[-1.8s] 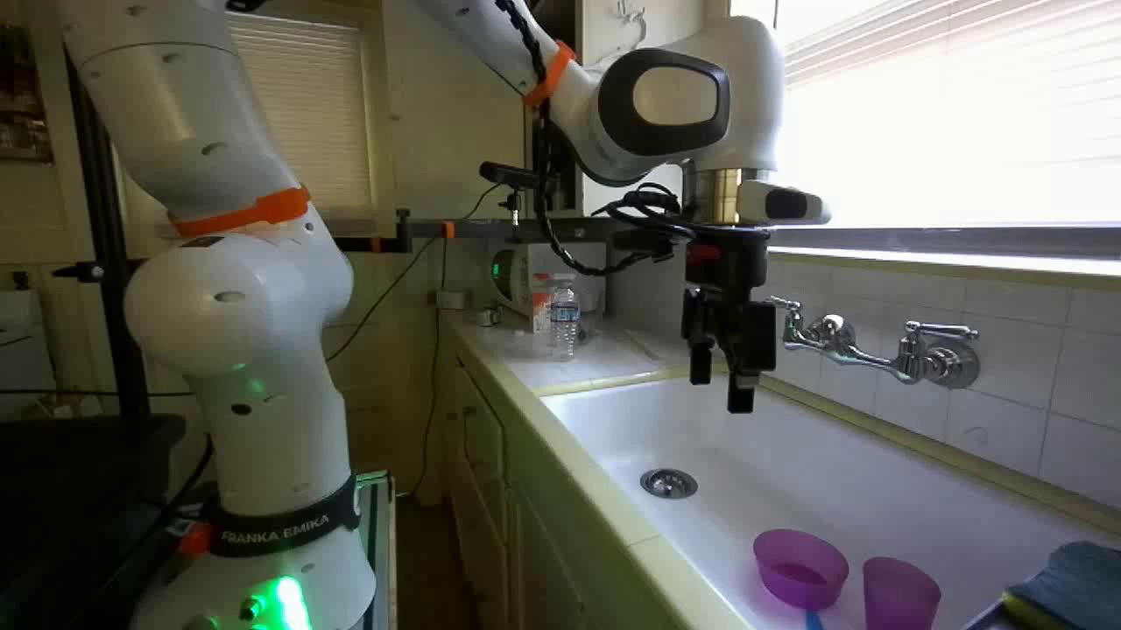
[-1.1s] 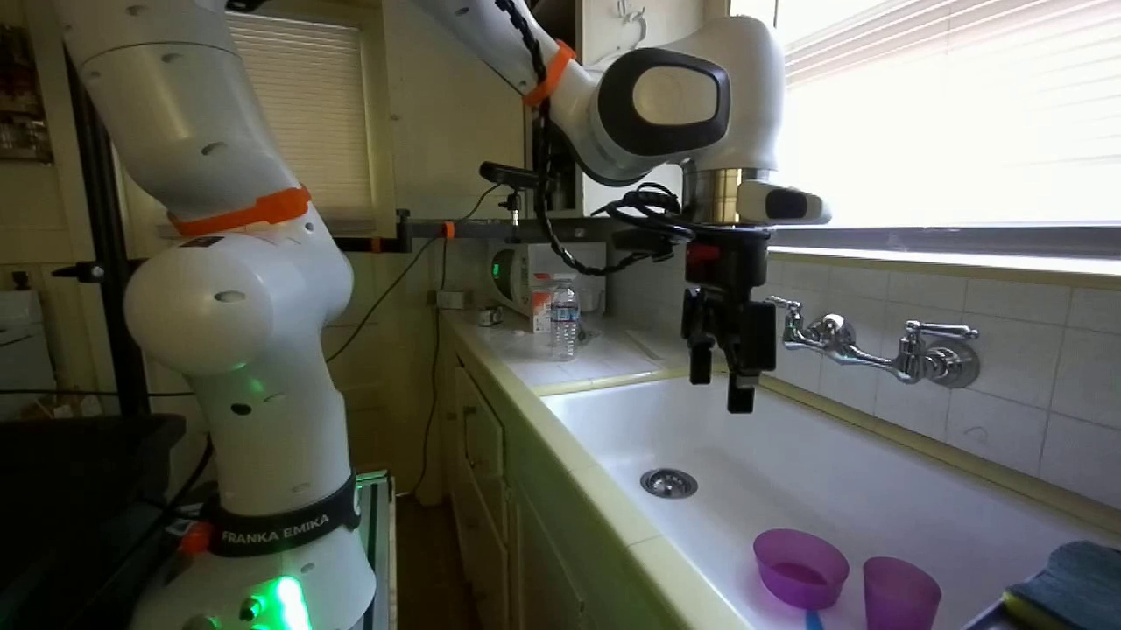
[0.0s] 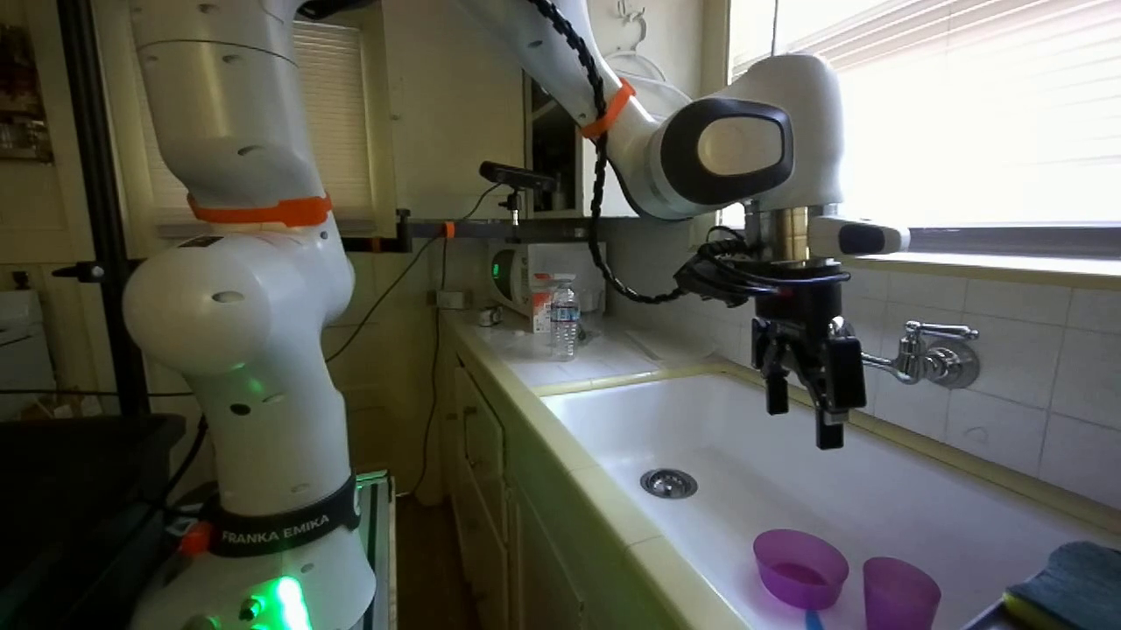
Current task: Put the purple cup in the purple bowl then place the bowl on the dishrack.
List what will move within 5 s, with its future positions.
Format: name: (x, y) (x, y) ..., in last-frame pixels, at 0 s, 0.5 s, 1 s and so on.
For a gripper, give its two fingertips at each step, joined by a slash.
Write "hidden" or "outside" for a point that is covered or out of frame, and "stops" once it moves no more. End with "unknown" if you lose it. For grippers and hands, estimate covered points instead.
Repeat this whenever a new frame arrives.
purple cup: (900, 600) (900, 600) (900, 600) (900, 600) (900, 600) (900, 600) (900, 600) (903, 599) (909, 596) (914, 593) (887, 562)
gripper: (829, 447)/(779, 416) (854, 472)/(808, 431) (894, 519)/(840, 469) (901, 535)/(835, 486) (890, 548)/(822, 503) (886, 569)/(818, 527) (893, 576)/(829, 538) (877, 571)/(847, 554) (879, 566)/(876, 564) (890, 564)/(887, 562) (861, 528)/(857, 527)

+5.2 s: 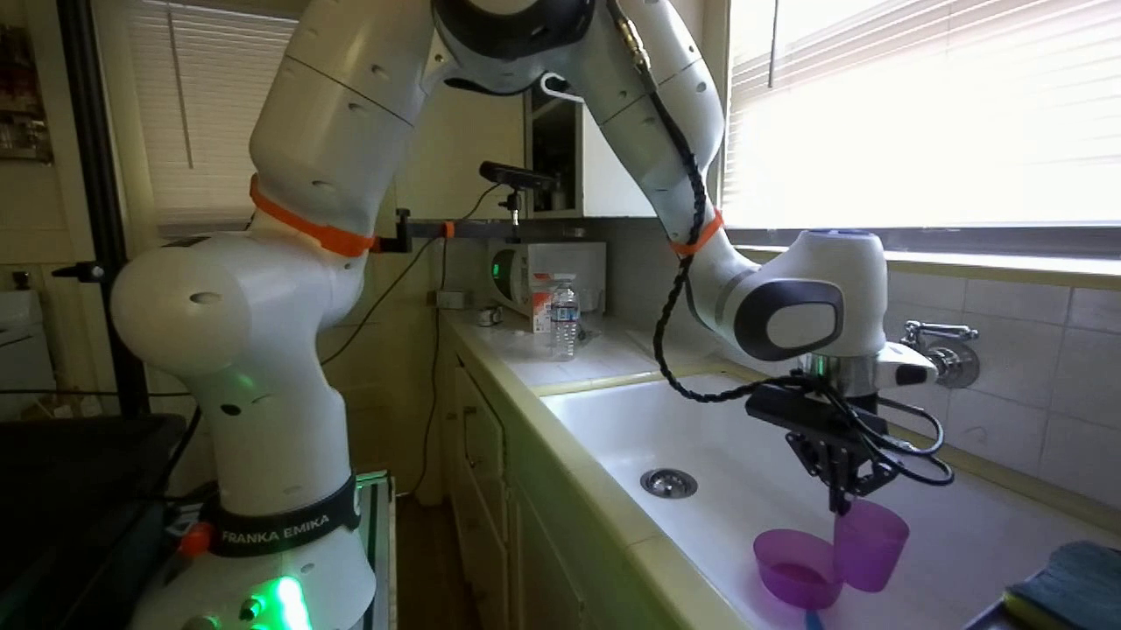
purple cup: (869, 544) (823, 518) (804, 525) (794, 536) (785, 546) stops
gripper: (842, 512)/(839, 511) (796, 485)/(793, 484) (781, 491)/(779, 491) (771, 505)/(768, 504) (781, 517)/(760, 507) (805, 515)/(751, 490) (833, 516)/(770, 482) (838, 520)/(775, 485) (856, 525)/(795, 485) (887, 564)/(827, 515) (891, 606)/(831, 550)

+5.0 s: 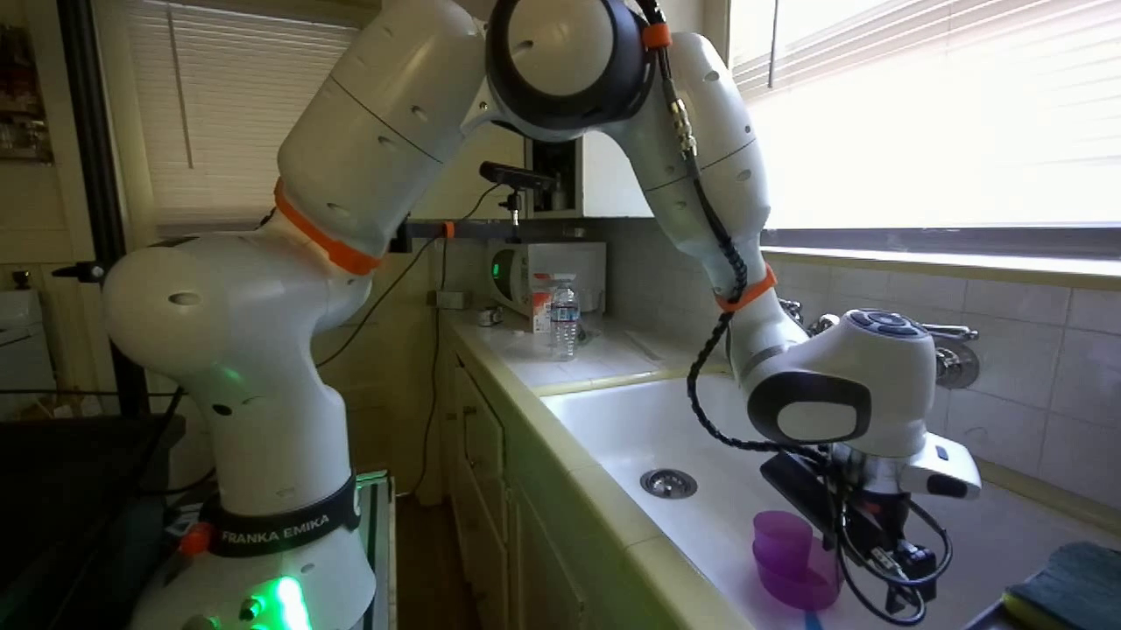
purple cup: (783, 548) (783, 548) (790, 553) (799, 556) (807, 550) (807, 538) (806, 516) (797, 494) (779, 476) (760, 459) (769, 449)
purple bowl: (801, 569) (801, 569) (807, 576) (819, 582) (827, 574) (830, 558) (829, 535) (820, 513) (801, 496) (781, 478) (788, 471)
gripper: (891, 606)/(831, 550) outside/(822, 579) outside/(833, 602) (862, 628)/(845, 613) (858, 615)/(855, 612) (858, 600)/(856, 598) (867, 579)/(864, 577) (858, 546)/(855, 544) (830, 531)/(828, 529) (801, 515)/(799, 513) (805, 516)/(803, 514)

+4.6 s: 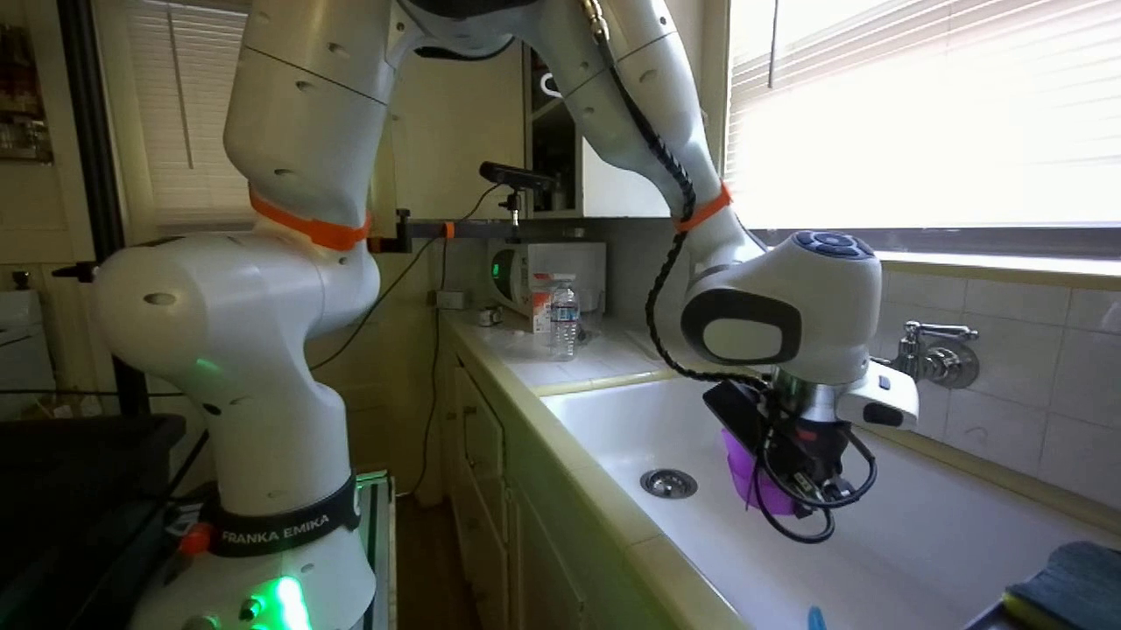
purple cup: (757, 455) (772, 447) (783, 441) (786, 437) (788, 434) (804, 438) (838, 438) (874, 427) (914, 412) (958, 397) (1022, 386)
purple bowl: (778, 474) (791, 470) (801, 466) (807, 462) (812, 460) (831, 467) (870, 470) (911, 458) (961, 444) (1016, 431) (1071, 425)
gripper: (800, 514)/(798, 511) (809, 517)/(807, 514) (817, 502)/(816, 500) (825, 503)/(823, 500) (826, 503)/(824, 500) (845, 513)/(844, 510) (880, 524)/(879, 520) (933, 510)/(931, 507) (982, 499)/(980, 496) (1042, 495)/(1040, 490) outside

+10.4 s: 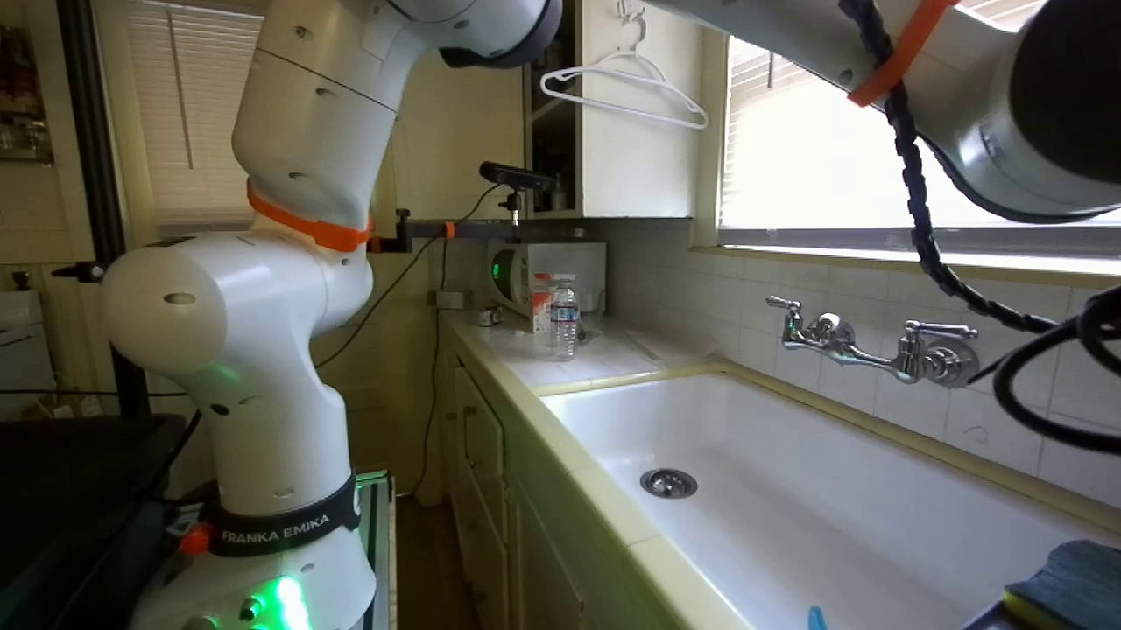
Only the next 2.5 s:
gripper: outside outside outside outside (1118, 393)/(1032, 343) (975, 377)/(912, 336)

